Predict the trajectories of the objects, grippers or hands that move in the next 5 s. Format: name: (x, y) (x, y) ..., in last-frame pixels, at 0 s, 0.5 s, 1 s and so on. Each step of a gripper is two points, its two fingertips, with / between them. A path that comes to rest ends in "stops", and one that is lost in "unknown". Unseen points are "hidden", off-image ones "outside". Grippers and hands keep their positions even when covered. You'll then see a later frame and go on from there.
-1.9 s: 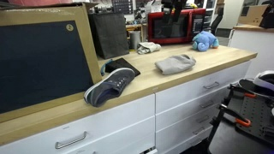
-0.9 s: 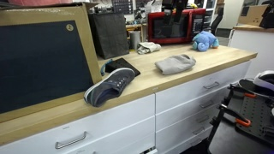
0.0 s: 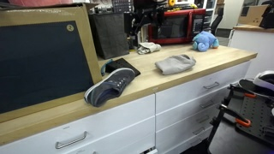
gripper: (154, 39)/(136, 45) (133, 49)/(116, 56) (136, 38)/(122, 45) (147, 36)/(135, 43) (149, 36)/(137, 43) (150, 40)/(138, 47) (160, 47)/(150, 52) (171, 53)/(161, 60) (173, 62)/(165, 67) (171, 64)/(168, 65) (164, 62)/(163, 63)

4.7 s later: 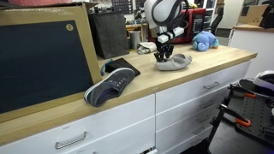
grey towel: (174, 63) (176, 59) (178, 55) (180, 52) (180, 52) (180, 53) (181, 53) (178, 50) (176, 53) (173, 60) (173, 60)
gripper: (168, 63)/(167, 64) (163, 60)/(162, 61) (171, 54)/(170, 55) (178, 52)/(175, 53) (182, 47)/(173, 50) (183, 49)/(176, 51) (179, 49)/(178, 49) (173, 42)/(172, 42) (167, 41)/(165, 42) (177, 37)/(167, 41) (188, 41)/(175, 46)

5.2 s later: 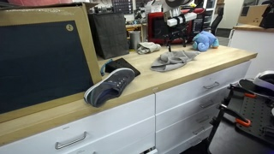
grey towel: (173, 60) (173, 60) (173, 60) (173, 60) (173, 60) (173, 60) (173, 60) (173, 60) (170, 58) (163, 57) (161, 60)
gripper: (184, 47)/(170, 52) (169, 49)/(155, 51) (165, 56)/(152, 58) (161, 55)/(156, 56) (159, 55)/(159, 55) (163, 54)/(157, 55) (163, 56)/(161, 56) (161, 54)/(161, 54) (147, 44)/(147, 44) (132, 35)/(131, 35) (134, 29)/(129, 28)

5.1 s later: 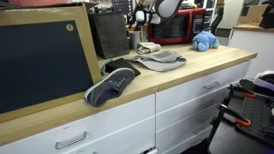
grey towel: (161, 61) (161, 61) (161, 61) (161, 61) (161, 61) (161, 61) (162, 61) (163, 62) (168, 65) stops
gripper: (135, 28)/(129, 28) (151, 39)/(139, 39) (171, 47)/(158, 50) (179, 54)/(166, 60) (182, 58)/(170, 65) (180, 62)/(168, 67) (178, 66)/(173, 68) (183, 67)/(182, 68) (186, 66)/(182, 68) (186, 52)/(175, 57) (183, 51)/(172, 57)

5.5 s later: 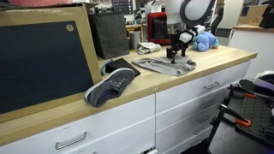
grey towel: (168, 65) (168, 64) (168, 63) (168, 62) (165, 59) (162, 57) stops
gripper: (183, 56)/(173, 63) (180, 58)/(176, 61) (177, 57)/(177, 57) (168, 47)/(168, 47) (157, 41)/(157, 42) (157, 37)/(157, 37) (156, 35)/(154, 37) (159, 37)/(153, 43) (171, 46)/(165, 51) (175, 54)/(174, 55) (173, 63)/(173, 63)

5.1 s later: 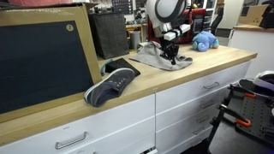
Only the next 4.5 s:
grey towel: (162, 57) (162, 57) (163, 59) (165, 62) (166, 62) stops
gripper: (174, 64)/(174, 64) (173, 66)/(173, 66) (176, 69)/(176, 69) (181, 72)/(181, 72) (184, 57)/(179, 59) (192, 49)/(182, 54) (193, 56)/(184, 60) (189, 60)/(186, 61) (186, 55)/(186, 55) (192, 51)/(191, 51)

